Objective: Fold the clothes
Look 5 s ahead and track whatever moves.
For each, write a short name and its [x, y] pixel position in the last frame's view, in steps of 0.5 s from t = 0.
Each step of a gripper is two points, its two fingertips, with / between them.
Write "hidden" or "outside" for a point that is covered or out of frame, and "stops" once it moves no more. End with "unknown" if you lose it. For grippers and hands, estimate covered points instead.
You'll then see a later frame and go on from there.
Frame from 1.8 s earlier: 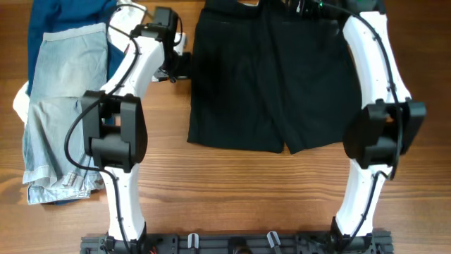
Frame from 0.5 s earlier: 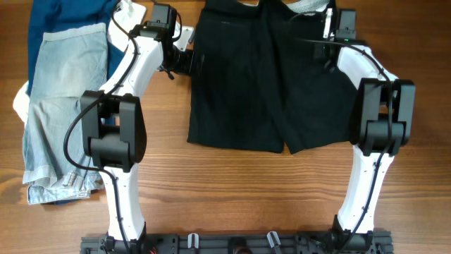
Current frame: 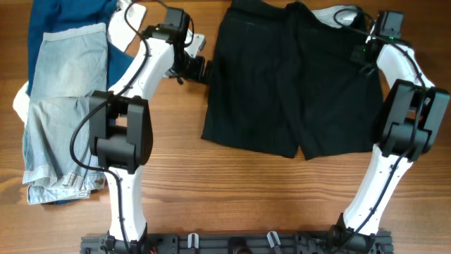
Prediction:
black shorts: [295, 82] [298, 82] [297, 79] [267, 87] [258, 90] [264, 93] [276, 97] [288, 100] [289, 100] [253, 83] [245, 78]
robot's left gripper: [185, 73]/[213, 78] [200, 107]/[222, 113] [211, 115]/[211, 115] [156, 57]/[156, 57] [155, 55]/[185, 57] [154, 65]/[185, 64] [169, 68]/[200, 70] [175, 48]/[204, 52] [187, 51]/[187, 51] [156, 16]/[157, 16] [152, 27]/[184, 31]
robot's right gripper: [360, 58]/[364, 59] [348, 56]/[369, 66] [349, 55]/[370, 65] [348, 51]/[369, 62] [327, 44]/[351, 47] [358, 53]/[358, 53] [392, 91]/[397, 96] [345, 59]/[369, 74] [347, 59]/[371, 73] [348, 55]/[372, 70] [345, 51]/[370, 64]

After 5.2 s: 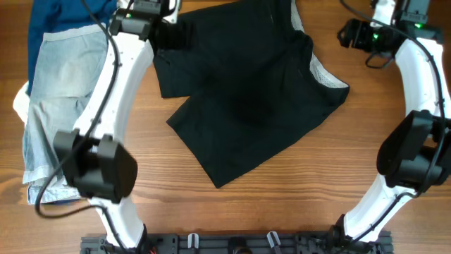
black shorts: [245, 78] [245, 78] [245, 78] [245, 78] [243, 77] [237, 76] [230, 75] [222, 74] stops
robot's left gripper: [161, 38]/[196, 41] [179, 69]/[215, 68] [184, 76]/[218, 76] [184, 104]/[217, 107] [174, 121]/[194, 122] [170, 101]/[170, 101] [139, 94]/[153, 94] [136, 135]/[168, 114] [159, 167]/[165, 147] [157, 145]/[157, 145] [157, 145]/[157, 145]
robot's right gripper: [336, 34]/[364, 39] [307, 47]/[330, 45] [331, 59]/[357, 60] [331, 41]/[360, 48] [330, 45]/[360, 52] [330, 44]/[360, 52] [331, 47]/[358, 58] [341, 67]/[366, 93] [295, 90]/[317, 116] [286, 94]/[309, 117] [297, 119]/[307, 128]

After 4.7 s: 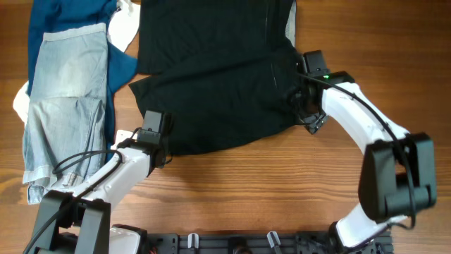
black shorts: [219, 72] [225, 73] [230, 75] [241, 80] [253, 87] [253, 86] stops
robot's left gripper: [157, 145]/[157, 145] [155, 146]/[155, 146] [150, 129]/[150, 129] [145, 126]/[145, 126] [164, 67]/[164, 67] [163, 49]/[163, 49] [164, 37]/[164, 37] [149, 39]/[176, 24] [165, 69]/[193, 67] [176, 81]/[176, 81] [176, 84]/[176, 84]
robot's right gripper: [286, 106]/[306, 125] [312, 116]/[313, 117] [328, 100]/[328, 100] [360, 114]/[360, 114] [344, 84]/[344, 84] [329, 63]/[330, 63] [330, 58]/[331, 58] [322, 40]/[348, 54] [321, 69]/[347, 77] [325, 83]/[335, 86] [317, 80]/[340, 87]

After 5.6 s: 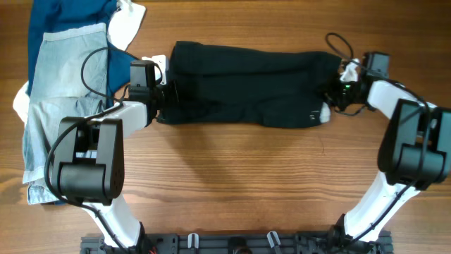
black shorts: [249, 85] [274, 81] [250, 77] [226, 77] [218, 78] [217, 81] [216, 81] [216, 82] [215, 82] [220, 83] [263, 78]
robot's left gripper: [176, 84]/[176, 84] [178, 88]/[178, 88] [180, 89]/[180, 89] [180, 89]/[180, 89] [180, 89]/[180, 89] [180, 89]/[180, 89] [169, 89]/[169, 89] [115, 75]/[135, 67] [134, 88]/[154, 81] [120, 92]/[141, 83] [119, 92]/[142, 83]
robot's right gripper: [314, 91]/[314, 92] [352, 76]/[353, 76] [274, 65]/[275, 65] [233, 59]/[234, 59] [210, 56]/[211, 56] [182, 49]/[204, 58] [191, 42]/[218, 55] [221, 65]/[251, 66] [204, 81]/[234, 77] [222, 101]/[251, 100] [286, 67]/[316, 64]

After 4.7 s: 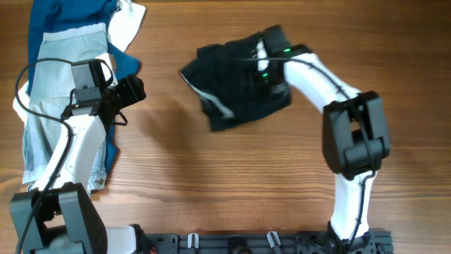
black shorts: [238, 80] [280, 76] [275, 76] [298, 75] [314, 76] [314, 76] [316, 65] [314, 55] [321, 57] [350, 41] [369, 20]
robot's right gripper: [245, 87]/[274, 87] [283, 55]/[313, 58] [255, 101]/[283, 114] [300, 86]/[327, 99] [319, 82]/[337, 107] [307, 98]/[311, 125] [307, 84]/[308, 106] [309, 82]/[309, 82] [332, 65]/[332, 66] [348, 41]/[348, 41] [399, 7]/[399, 7]

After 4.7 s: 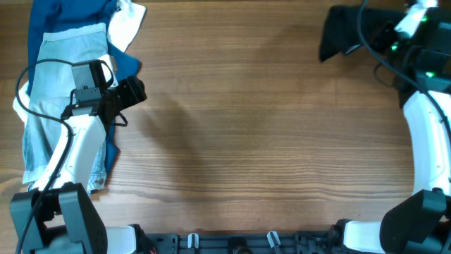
black shorts: [365, 30] [372, 14] [368, 24] [368, 34] stops
robot's left gripper: [120, 94]/[142, 84] [119, 91]/[142, 82] [119, 90]/[141, 82] [123, 87]/[145, 78] [123, 86]/[145, 77] stops
robot's right gripper: [376, 21]/[376, 21] [392, 2]/[393, 2] [369, 36]/[369, 36] [364, 56]/[381, 69] [382, 9]/[419, 4] [360, 33]/[390, 35] outside [447, 7]/outside [393, 58]/outside [315, 123]/[357, 110] [312, 135]/[351, 126]

